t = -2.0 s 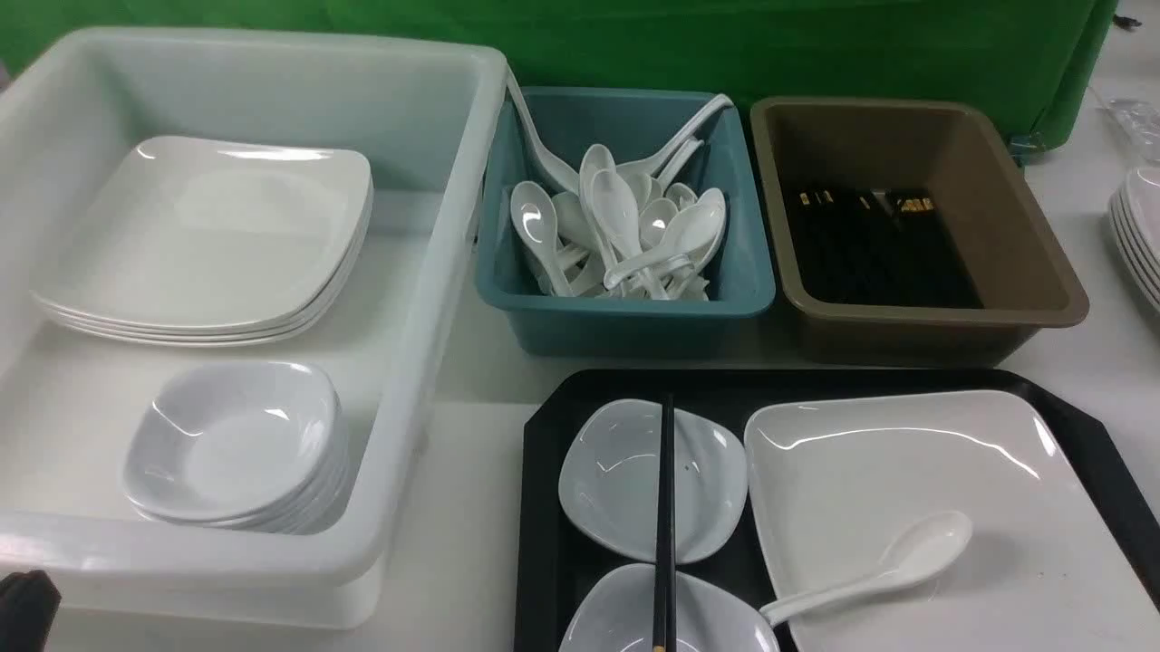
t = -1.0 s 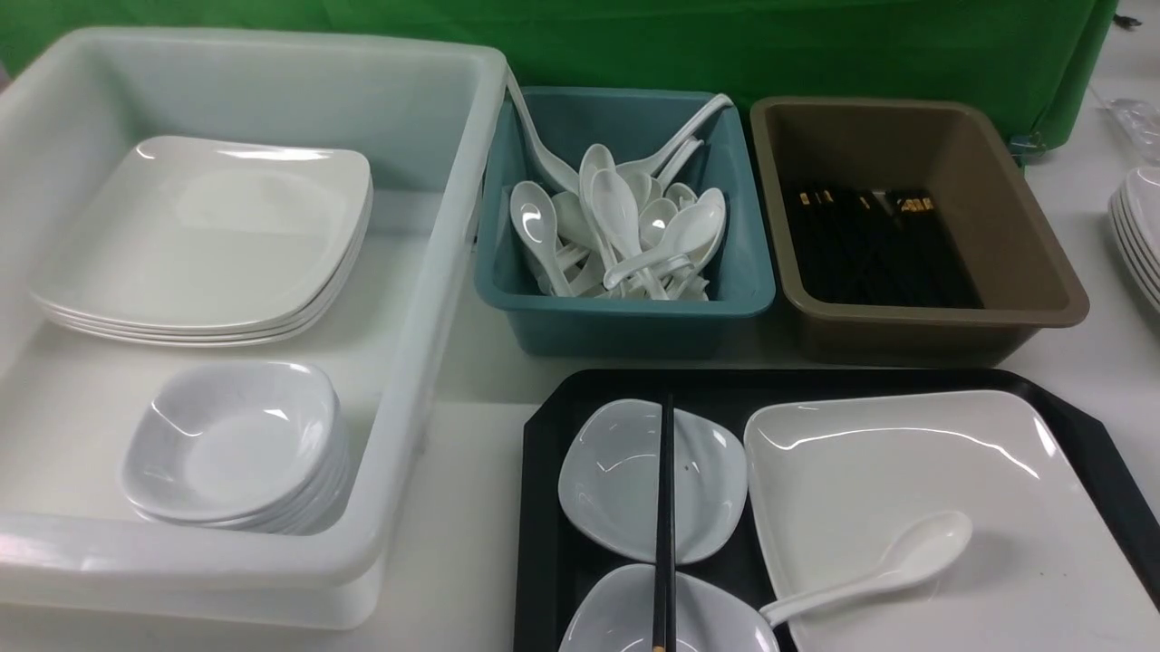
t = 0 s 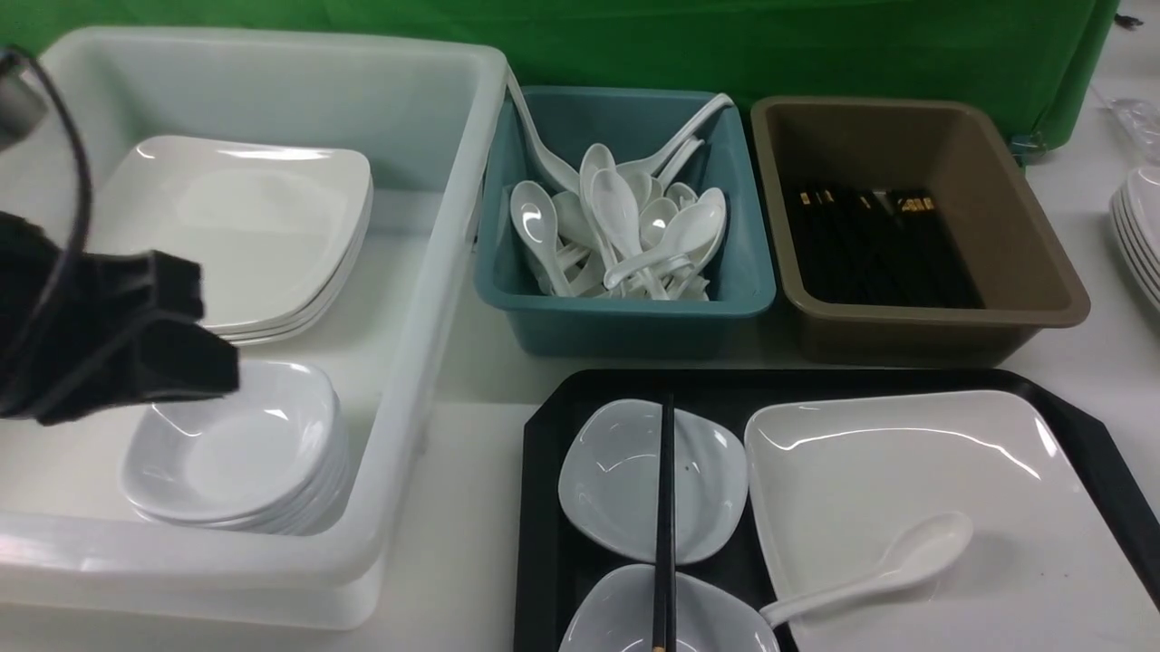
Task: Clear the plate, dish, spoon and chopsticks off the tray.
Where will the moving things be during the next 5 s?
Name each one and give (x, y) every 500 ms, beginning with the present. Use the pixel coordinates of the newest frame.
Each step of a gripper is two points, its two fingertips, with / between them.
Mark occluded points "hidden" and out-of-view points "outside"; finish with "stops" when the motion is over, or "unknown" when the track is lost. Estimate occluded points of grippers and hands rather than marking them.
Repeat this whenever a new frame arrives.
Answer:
black chopsticks: (665, 536) (665, 536) (665, 536) (665, 536) (679, 518) (721, 464) (762, 409) (878, 197) (878, 181) (884, 239) (886, 246)
robot's left gripper: (210, 377)/(210, 377) (523, 475)/(523, 475) (617, 442)/(630, 448) (307, 385)/(322, 386) (219, 423)/(235, 424) (214, 417)/(231, 418) (215, 416)/(231, 417) (221, 416)/(238, 417) (220, 421)/(237, 421) (220, 420)/(237, 421) (239, 434)/(256, 435)
robot's right gripper: outside (1137, 612)/(1141, 611) (1123, 582)/(1128, 581) (780, 480)/(818, 467) (623, 495)/(685, 477) (632, 506)/(639, 504) (651, 401)/(657, 400) (857, 81)/(863, 83) (878, 88)/(893, 91) (878, 227)/(915, 232) (950, 509)/(1036, 518)

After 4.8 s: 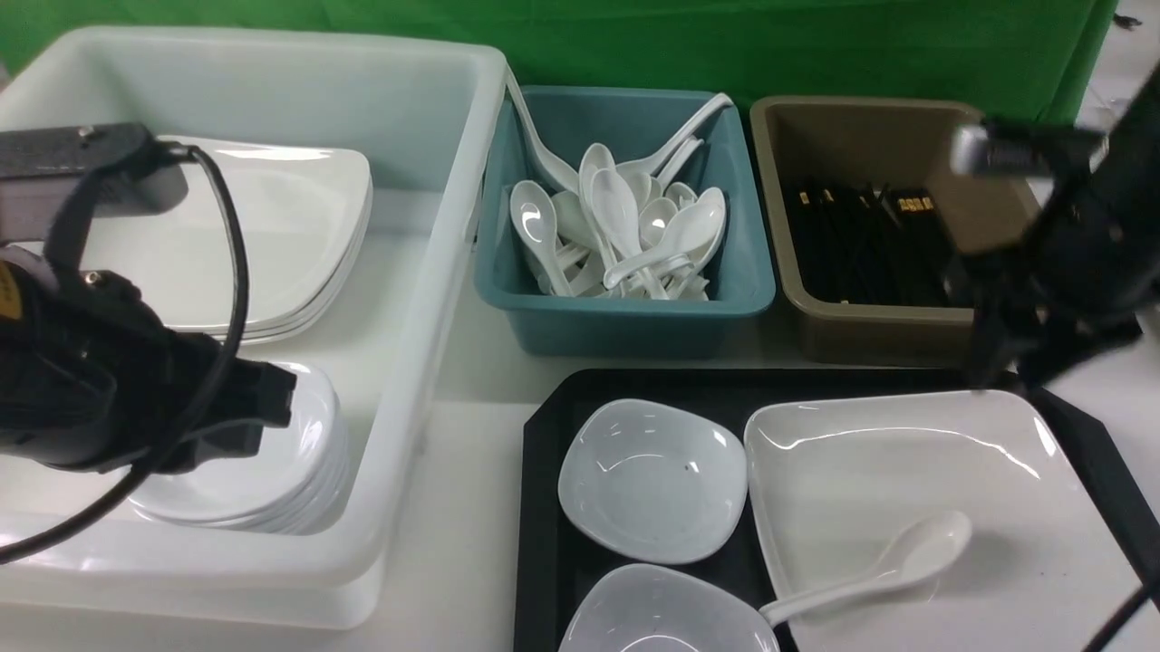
white soup spoon: (879, 567) (870, 570) (874, 447) (742, 311) (689, 256) stops
small white dish: (669, 643) (669, 643) (669, 643) (669, 643) (669, 643) (668, 646) (675, 648) (687, 648) (703, 610) (674, 548) (456, 492)
robot's left gripper: (227, 430)/(244, 431) (246, 430)/(262, 432) (246, 430)/(262, 431) (249, 429)/(265, 431) (455, 501)/(455, 502) (618, 586)/(632, 594) (600, 528)/(668, 578) (601, 607)/(646, 638) (630, 608)/(636, 612) (622, 461)/(625, 462) (93, 311)/(96, 310)
robot's right gripper: (966, 425)/(1031, 428) (903, 533)/(979, 549) (912, 406)/(929, 410) (703, 113)/(728, 122) (922, 140)/(927, 140) outside outside outside outside stops

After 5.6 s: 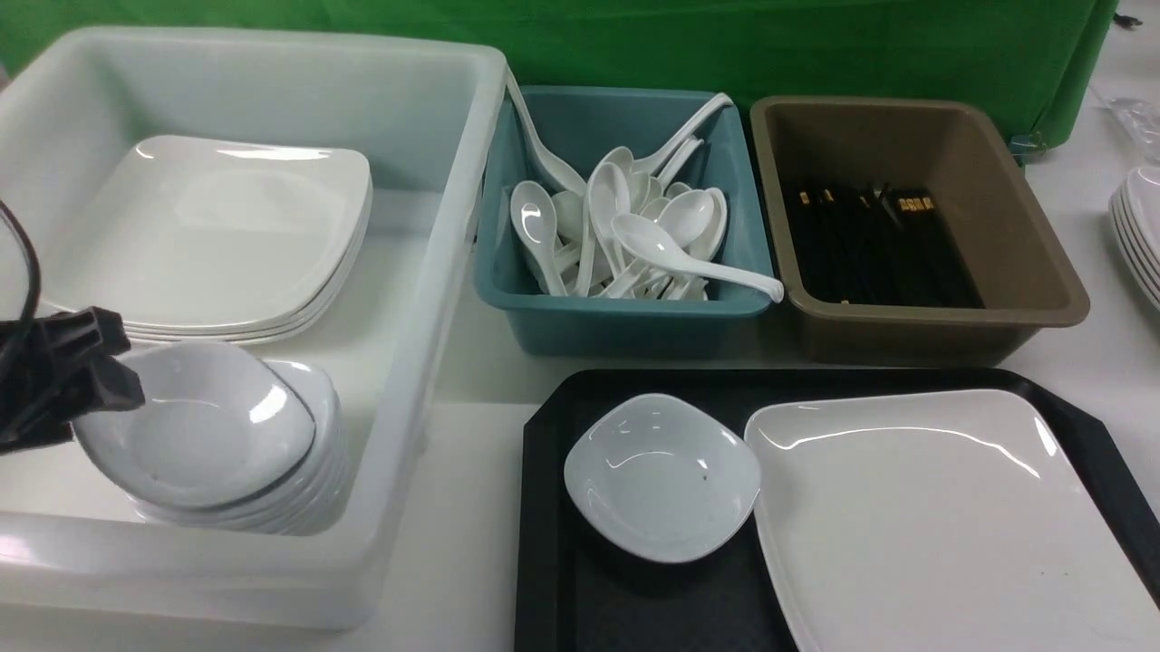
small white dish: (194, 424) (220, 428) stops
small white dish: (662, 476) (662, 476) (662, 476) (662, 476) (654, 462) (661, 392) (506, 396) (309, 422) (237, 426) (228, 423) (219, 424)
robot's left gripper: (75, 420)/(135, 395) (231, 230)/(249, 225) (644, 552)/(651, 559) (666, 520)/(714, 593) (690, 525)/(702, 542) (717, 448)/(720, 451) (327, 186)/(330, 187) (255, 349)/(259, 350) (224, 335)/(297, 356) (314, 333)/(369, 344) (693, 431)/(702, 432)

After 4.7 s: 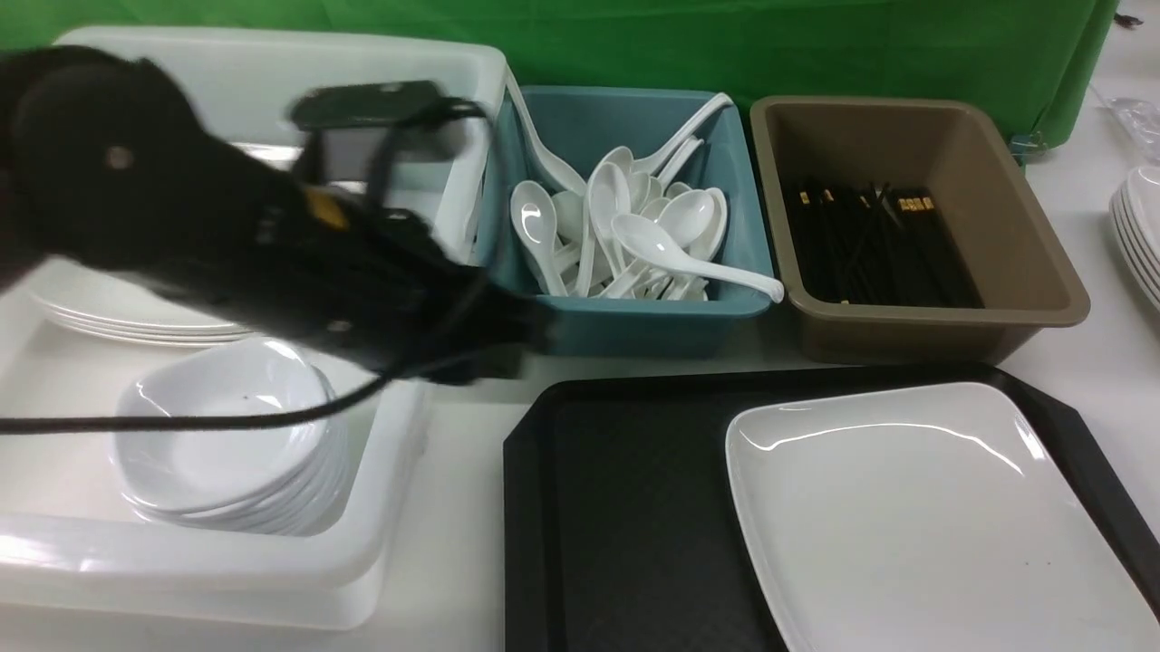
large white square plate: (935, 531) (935, 531) (935, 531) (945, 547) (907, 542) (766, 406) (555, 194) (203, 84) (182, 171) (190, 198) (203, 228)
robot's left gripper: (513, 361)/(520, 362) (709, 431)/(746, 437) (719, 429)/(794, 439) (775, 466)/(814, 476) (798, 413)/(805, 415) (725, 252)/(727, 253) outside outside (2, 172)/(5, 169) (27, 238)/(55, 205) outside

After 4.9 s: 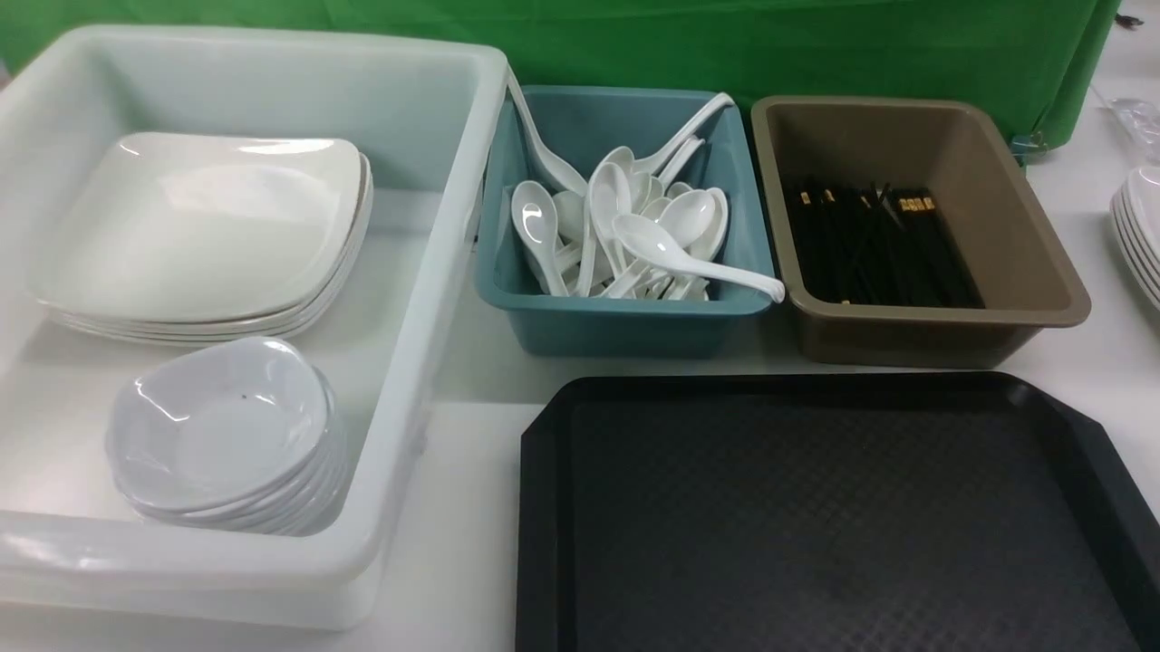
robot's left gripper: outside (108, 2)/outside (248, 191)/(248, 191) (128, 486)/(128, 486) (99, 405)/(101, 405) (55, 395)/(57, 396) (20, 568)/(22, 568) (37, 593)/(39, 593) stops

